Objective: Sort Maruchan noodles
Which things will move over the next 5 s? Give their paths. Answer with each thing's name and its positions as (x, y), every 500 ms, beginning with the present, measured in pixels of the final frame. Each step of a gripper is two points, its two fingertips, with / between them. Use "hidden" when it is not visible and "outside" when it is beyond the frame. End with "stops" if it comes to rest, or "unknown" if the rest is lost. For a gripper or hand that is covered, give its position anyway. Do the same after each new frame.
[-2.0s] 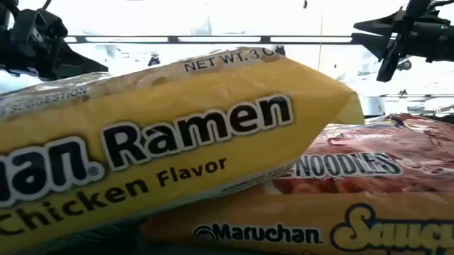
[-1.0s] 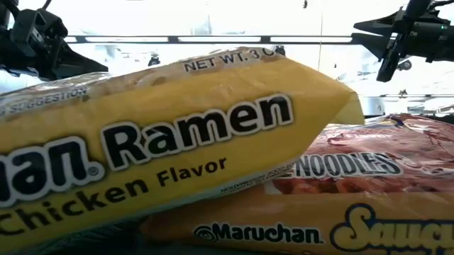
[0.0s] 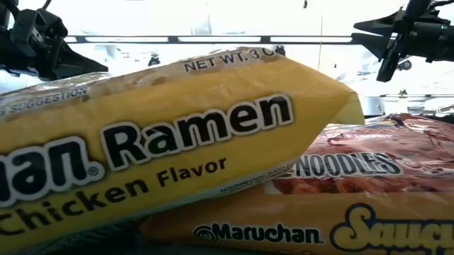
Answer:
robot's left gripper: (107, 70)/(107, 70) (107, 70)/(107, 70) (107, 70)/(107, 70) (107, 70)/(107, 70) (107, 70)/(107, 70) (107, 70)/(107, 70) (109, 53)/(109, 53) (109, 29)/(109, 29) (109, 30)/(109, 30) (109, 30)/(109, 30) (109, 25)/(109, 25)

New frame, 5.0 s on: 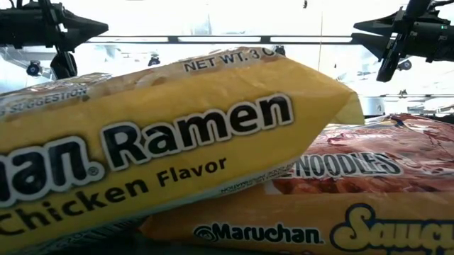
robot's left gripper: (109, 25)/(109, 25) (126, 21)/(126, 21) (147, 32)/(147, 32) (160, 58)/(164, 52) (177, 89)/(183, 81) (169, 135)/(176, 128) (166, 137)/(172, 132) (163, 149)/(169, 146) (161, 157)/(167, 154) (160, 158)/(166, 155) (158, 170)/(164, 169)
robot's right gripper: (350, 42)/(349, 48) (350, 42)/(349, 48) (350, 42)/(349, 48) (350, 42)/(349, 48) (350, 42)/(349, 48) (350, 42)/(349, 48) (350, 42)/(349, 48) (350, 42)/(349, 48) (359, 19)/(357, 27) (339, 2)/(338, 10) (312, 37)/(313, 45)

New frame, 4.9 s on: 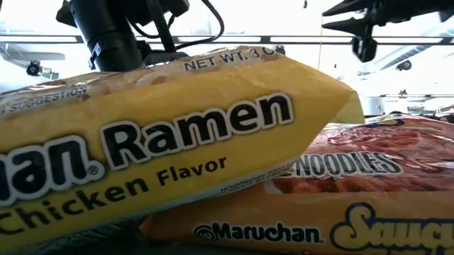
robot's left gripper: (158, 167)/(164, 166) (170, 166)/(176, 165) (184, 164)/(190, 163) (208, 176)/(215, 175) (215, 177)/(222, 176) (215, 177)/(222, 176) (217, 177)/(224, 176) (219, 176)/(226, 175) (218, 177)/(226, 176) (220, 176)/(228, 174) (222, 174)/(230, 172)
robot's right gripper: (316, 35)/(317, 42) (295, 54)/(296, 63) (277, 66)/(279, 76) (275, 66)/(277, 77) (280, 71)/(282, 78) (282, 68)/(290, 88) (271, 101)/(286, 127) (259, 119)/(275, 143) (268, 112)/(283, 134) (262, 120)/(277, 139) (256, 129)/(270, 148)

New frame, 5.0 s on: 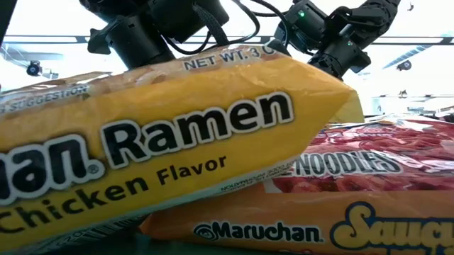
robot's left gripper: (222, 174)/(230, 172) (224, 178)/(233, 176) (224, 174)/(232, 171) (202, 152)/(209, 150) (170, 125)/(175, 122) (192, 48)/(195, 38) (193, 63)/(194, 41) (199, 73)/(204, 57) (192, 72)/(197, 57) (190, 74)/(197, 53) (192, 73)/(199, 50)
robot's right gripper: (256, 129)/(270, 148) (255, 132)/(270, 150) (260, 135)/(270, 147) (266, 136)/(273, 146) (269, 132)/(275, 142) (269, 126)/(274, 137) (265, 121)/(268, 132) (249, 98)/(248, 107) (257, 92)/(253, 100) (243, 74)/(238, 81) (232, 60)/(227, 65)

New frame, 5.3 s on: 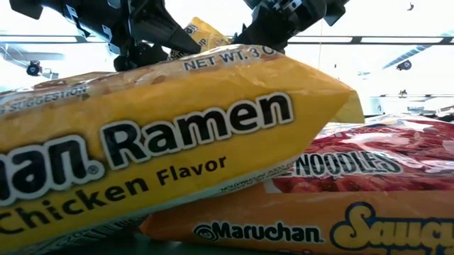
yellow Maruchan ramen packet: (204, 55) (203, 55) (201, 62) (188, 71) (161, 78) hidden hidden hidden hidden hidden hidden
robot's left gripper: (193, 73)/(199, 52) (194, 68)/(196, 62) (197, 65)/(197, 65) (194, 68)/(194, 68) (159, 76)/(159, 76) (138, 93)/(138, 93) (124, 119)/(124, 119) (131, 136)/(131, 136) (136, 132)/(136, 133) (132, 123)/(134, 126) (137, 97)/(141, 98)
robot's right gripper: (228, 55)/(223, 60) (231, 54)/(225, 60) (266, 58)/(257, 65) (304, 72)/(294, 79) (297, 69)/(290, 75) (291, 80)/(286, 84) (283, 83)/(281, 86) (282, 82)/(281, 86) (281, 81)/(281, 86) (280, 81)/(281, 86) (296, 87)/(297, 92)

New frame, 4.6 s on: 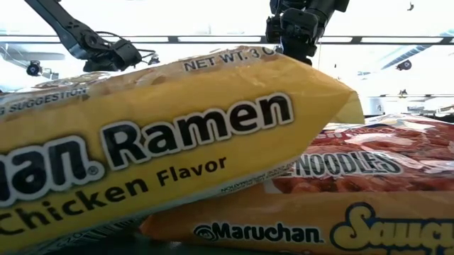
robot's left gripper: (132, 121)/(133, 124) (145, 87)/(149, 86) (175, 52)/(177, 48) (191, 63)/(194, 56) (201, 67)/(204, 58) (219, 79)/(224, 68) (228, 103)/(232, 97) (225, 113)/(230, 107) (243, 139)/(250, 132) (237, 164)/(244, 159) (213, 181)/(220, 177)
robot's right gripper: (280, 81)/(281, 86) (302, 89)/(302, 94) (317, 96)/(319, 102) (339, 124)/(338, 129) (321, 141)/(319, 147) (297, 125)/(295, 133) (325, 150)/(320, 156) (292, 148)/(288, 155) (271, 116)/(268, 125) (282, 100)/(279, 110) (304, 124)/(300, 129)

